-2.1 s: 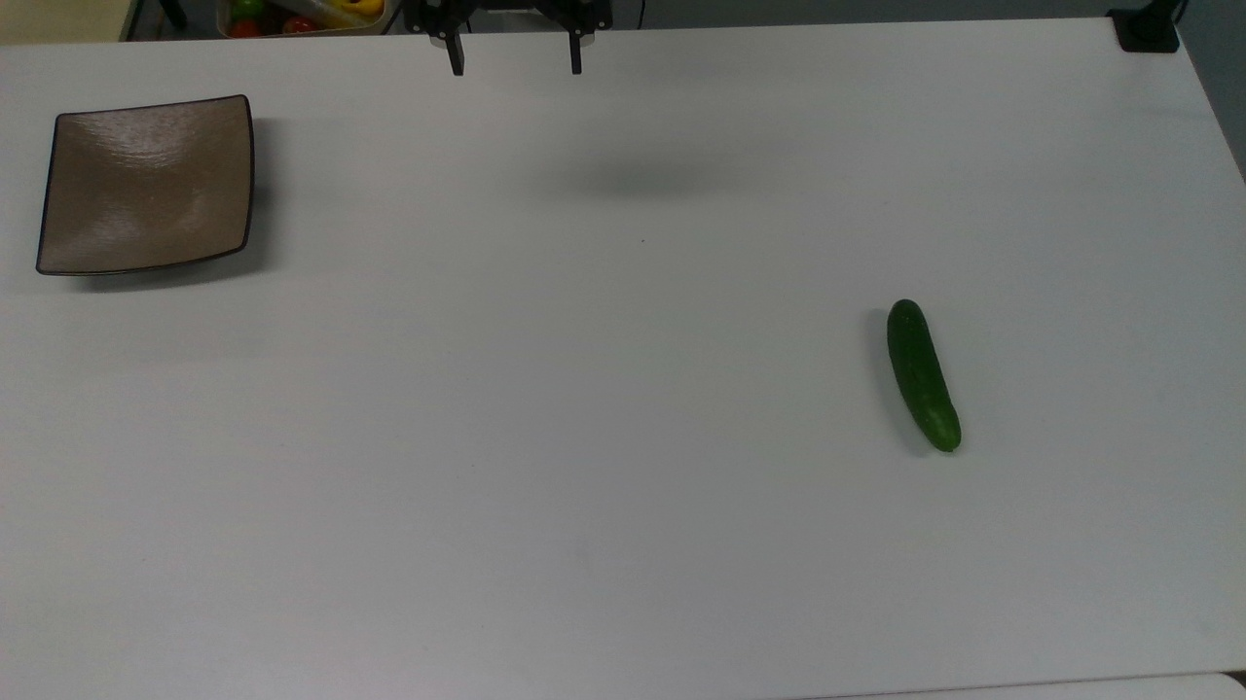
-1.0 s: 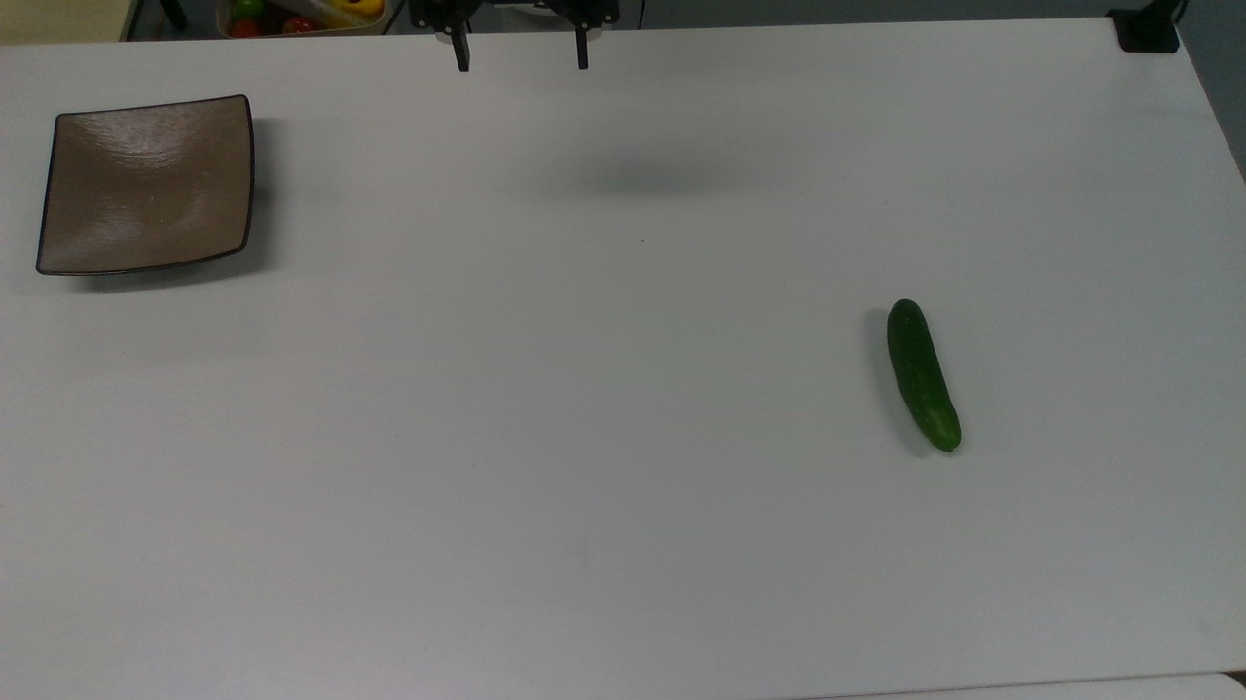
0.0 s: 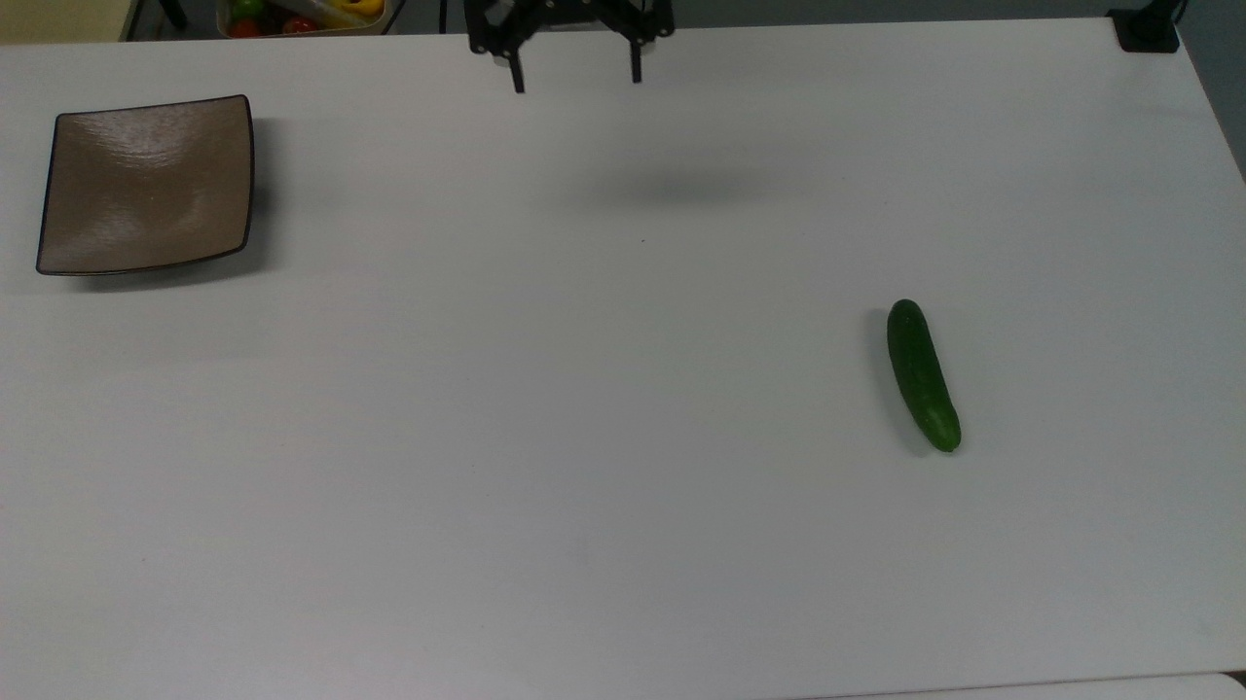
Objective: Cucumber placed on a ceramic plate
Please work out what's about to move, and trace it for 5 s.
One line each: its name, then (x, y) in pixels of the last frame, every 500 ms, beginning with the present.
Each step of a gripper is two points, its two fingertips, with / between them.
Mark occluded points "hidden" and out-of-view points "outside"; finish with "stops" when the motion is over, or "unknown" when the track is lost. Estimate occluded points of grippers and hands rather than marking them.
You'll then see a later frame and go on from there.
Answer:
green cucumber: (923, 375) (923, 375) (923, 375) (923, 375) (923, 375) (923, 375) (923, 375) (923, 375) (923, 375) (929, 373) (903, 331)
gripper: (528, 91)/(635, 82) (626, 133)/(737, 121) (742, 233)/(850, 224) (826, 320)/(928, 313) (864, 362)/(959, 352) (877, 375)/(966, 365) (870, 381)/(956, 370) (875, 382)/(950, 373) (902, 381)/(939, 376) (906, 380)/(944, 374) (895, 357)/(938, 353)

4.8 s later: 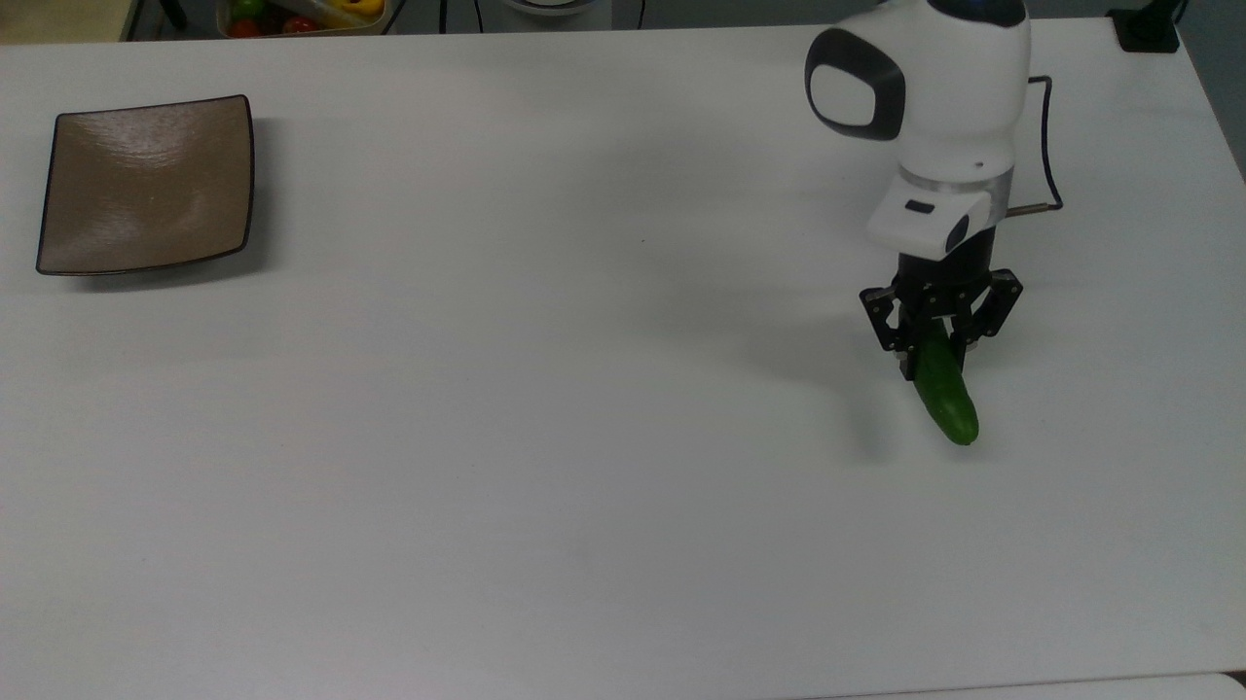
green cucumber: (936, 367) (866, 291) (778, 205) (622, 115) (387, 67) (227, 71) (157, 112) (150, 155) (160, 177) stops
gripper: (912, 374)/(953, 368) (845, 309)/(890, 308) (764, 201)/(812, 203) (595, 89)/(644, 82) (344, 58)/(392, 52) (194, 56)/(238, 52) (128, 107)/(168, 106) (131, 145)/(173, 144) (108, 140)/(191, 138) (99, 53)/(198, 42) outside

